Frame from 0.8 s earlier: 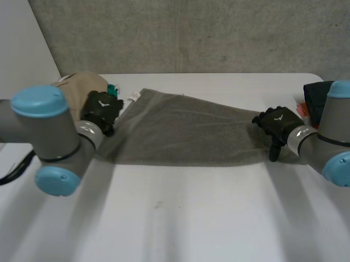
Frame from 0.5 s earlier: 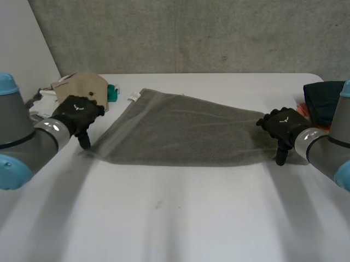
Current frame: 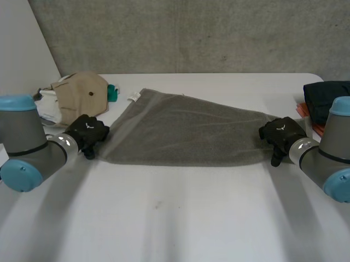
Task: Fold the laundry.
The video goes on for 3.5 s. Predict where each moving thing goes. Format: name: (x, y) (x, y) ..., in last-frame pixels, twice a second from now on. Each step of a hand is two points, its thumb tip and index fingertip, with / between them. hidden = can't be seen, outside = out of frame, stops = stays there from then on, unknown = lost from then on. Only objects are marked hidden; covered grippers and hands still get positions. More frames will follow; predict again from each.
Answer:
gray towel: (194, 133) (200, 123) (189, 114) (177, 105) (173, 105) (199, 146) (199, 116) (192, 69)
left robot hand: (90, 157)/(104, 137) (82, 123)/(90, 114) (91, 87)/(103, 77) (101, 50)/(116, 41) (106, 38)/(122, 30) (96, 122)/(105, 115) (96, 109)/(102, 101) (99, 71)/(103, 61)
right robot hand: (275, 165)/(262, 137) (300, 127)/(291, 112) (288, 135)/(279, 121) (276, 143)/(268, 130) (273, 149)/(263, 138) (307, 152)/(290, 140) (305, 119)/(291, 106) (295, 76)/(287, 63)

